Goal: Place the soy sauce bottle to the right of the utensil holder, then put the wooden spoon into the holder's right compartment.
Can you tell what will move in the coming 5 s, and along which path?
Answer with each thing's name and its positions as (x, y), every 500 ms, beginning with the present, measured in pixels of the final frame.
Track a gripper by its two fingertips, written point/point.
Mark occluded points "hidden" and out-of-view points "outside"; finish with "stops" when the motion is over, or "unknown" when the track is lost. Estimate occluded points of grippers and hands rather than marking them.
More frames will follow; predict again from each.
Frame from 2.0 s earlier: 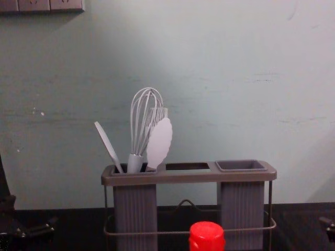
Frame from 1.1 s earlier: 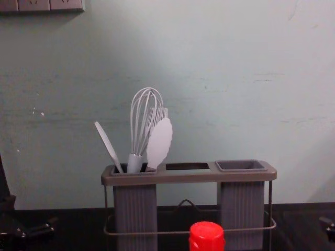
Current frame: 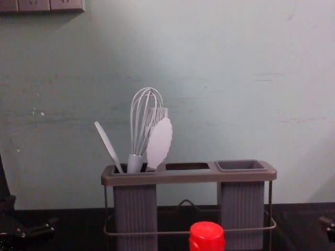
robot's right gripper: (325, 224)/outside (325, 224)/outside (325, 224)/outside (325, 224)/outside (333, 230)/outside (316, 236)/outside outside/(310, 218) outside/(264, 228) outside/(227, 221) outside/(211, 225) outside/(201, 233)

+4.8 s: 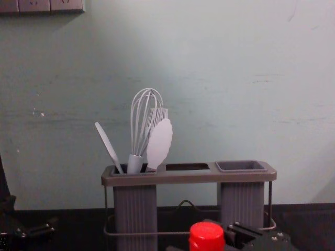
soy sauce bottle with red cap: (207, 238) (205, 240) (226, 228) (291, 216) (316, 212) (319, 210) (315, 210) (310, 209) (303, 209) (299, 211) (298, 212)
robot's right gripper: outside/(205, 230) outside/(197, 238) (201, 219)/(218, 208) (267, 191)/(282, 183) (306, 178)/(320, 172) (306, 172)/(320, 166) (300, 171)/(313, 166) (297, 169)/(310, 165) (289, 168)/(302, 164) (285, 171)/(298, 168) (288, 156)/(318, 149)

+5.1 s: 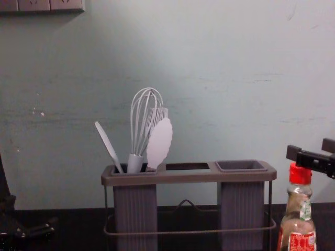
robot's right gripper: (290, 153)/(322, 145) (289, 147)/(325, 136) (261, 163)/(302, 146) (238, 216)/(284, 194) (219, 246)/(267, 224) (219, 246)/(267, 223) (220, 245)/(267, 223) outside/(265, 234) outside outside outside

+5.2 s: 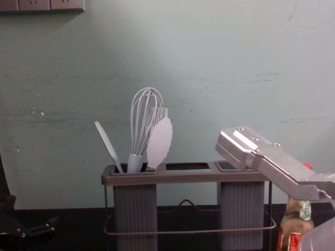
wooden spoon: hidden hidden hidden hidden hidden hidden hidden (256, 220) (269, 207) (283, 194) (287, 181)
robot's right gripper: outside outside outside outside outside outside outside (228, 228)/(265, 203) (244, 181)/(284, 156) (249, 174)/(291, 150) (249, 174)/(290, 150)

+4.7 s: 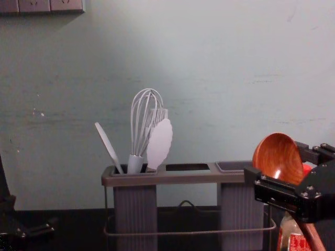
wooden spoon: (288, 189) (286, 175) (284, 161) (265, 123) (244, 86) (238, 74) (235, 85) (231, 113) (233, 126) (236, 137) (232, 149)
robot's right gripper: (249, 175)/(290, 151) (249, 174)/(290, 150) (245, 143)/(287, 121) (220, 76)/(259, 58) (205, 41)/(242, 26) (210, 30)/(247, 19) (209, 44)/(245, 35) (205, 72)/(241, 63) (207, 88)/(242, 78) (211, 101)/(247, 92) (211, 107)/(250, 96)

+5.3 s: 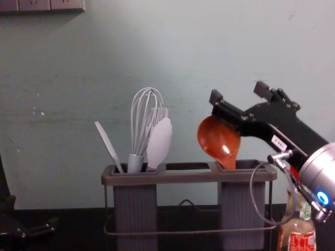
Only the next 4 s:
robot's right gripper: (214, 95)/(256, 85) (232, 54)/(278, 43) (275, 29)/(325, 13) (315, 44)/outside outside outside outside stops

